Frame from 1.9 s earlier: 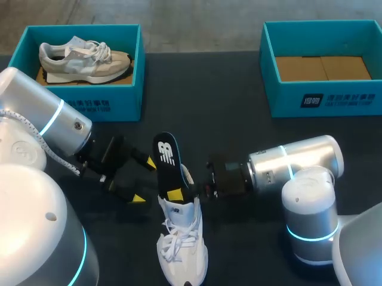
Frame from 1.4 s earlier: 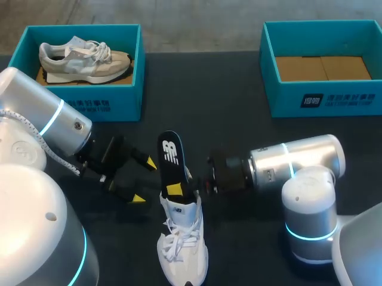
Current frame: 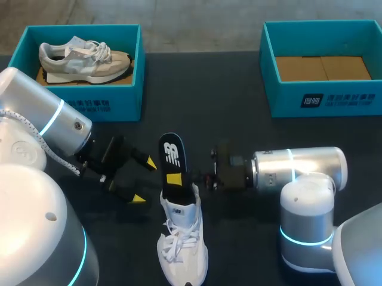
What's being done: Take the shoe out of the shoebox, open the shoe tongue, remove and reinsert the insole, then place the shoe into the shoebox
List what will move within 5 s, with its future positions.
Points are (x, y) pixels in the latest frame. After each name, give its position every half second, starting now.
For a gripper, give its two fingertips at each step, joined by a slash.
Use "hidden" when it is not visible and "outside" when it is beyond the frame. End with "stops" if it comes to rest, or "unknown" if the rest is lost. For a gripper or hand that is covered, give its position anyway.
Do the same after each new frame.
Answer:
black insole: (176, 193) (176, 198) (177, 203) (177, 208) (178, 207) (178, 207) (178, 209) (177, 215) (178, 217) stops
robot's right gripper: (167, 179)/(167, 179) (167, 184)/(167, 184) (168, 195)/(168, 195) (168, 197)/(169, 196) (167, 193)/(169, 189) (166, 183)/(167, 180) (166, 182)/(166, 181) (166, 189)/(166, 188) (168, 197)/(168, 197) (167, 195)/(169, 191) (167, 185)/(168, 182)

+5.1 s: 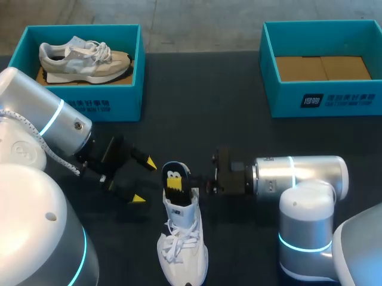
black insole: (179, 217) (179, 219) (179, 221) (181, 224) (184, 224) (186, 224) (186, 224) (186, 223) (186, 222) (186, 225) (186, 227)
robot's right gripper: (167, 183)/(168, 181) (169, 180)/(169, 180) (169, 187)/(170, 186) (170, 193)/(171, 193) (169, 189)/(173, 185) (168, 188)/(172, 182) (173, 186)/(178, 180) (178, 185)/(181, 182) (180, 184)/(180, 184) (177, 194)/(177, 194) (177, 194)/(178, 193)

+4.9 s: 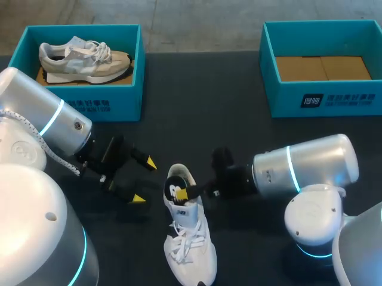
robot's left gripper: (153, 171)/(143, 200) (153, 171)/(143, 200) (153, 171)/(143, 200) (153, 171)/(143, 200) (153, 171)/(143, 200) (153, 171)/(143, 200) (153, 171)/(143, 200) (153, 171)/(143, 200) (153, 171)/(143, 200) (145, 162)/(134, 191) (127, 159)/(115, 187)
robot's right gripper: (177, 196)/(178, 196) (174, 189)/(179, 185) (177, 183)/(178, 182) (178, 190)/(178, 190) (178, 192)/(179, 192) (171, 185)/(179, 179) (170, 182)/(181, 173) (178, 180)/(189, 171) (185, 179)/(193, 174) (187, 177)/(187, 177) (184, 179)/(184, 179)

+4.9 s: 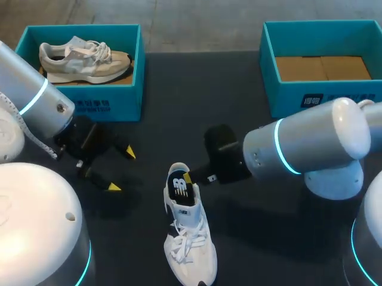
robot's left gripper: (130, 160)/(118, 188) (115, 158)/(102, 186) (107, 156)/(92, 184) (100, 156)/(88, 183) (84, 155)/(75, 182) (76, 155)/(67, 181) (75, 155)/(65, 182) (67, 154)/(53, 182) (72, 154)/(56, 181) stops
robot's right gripper: (185, 179)/(185, 179) (183, 180)/(183, 180) (181, 180)/(181, 180) (180, 179)/(180, 179) (176, 181)/(176, 181) (179, 181)/(179, 181) (178, 179)/(178, 179) (176, 181)/(176, 181) (176, 186)/(176, 186) (175, 185)/(175, 185) (175, 179)/(175, 179)

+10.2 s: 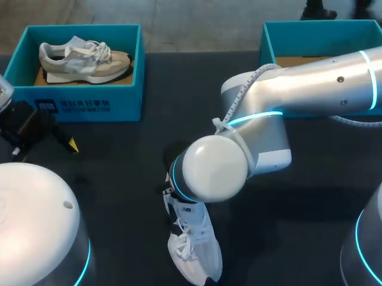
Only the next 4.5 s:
white sneaker: (192, 224) (191, 223) (190, 222) (189, 219) (189, 222) (189, 223) (189, 223) (189, 219) (190, 215) (191, 216)
black insole: (191, 228) (190, 227) (190, 226) (189, 223) (188, 225) (188, 225) (189, 226) (189, 222) (190, 218) (190, 219)
robot's right gripper: (178, 181)/(178, 181) (181, 176)/(181, 176) (179, 175)/(179, 175) (176, 177)/(176, 177) (177, 183)/(177, 183) (180, 189)/(180, 189) (181, 191)/(181, 191) (177, 184)/(177, 184) (177, 181)/(177, 181) (178, 187)/(178, 187)

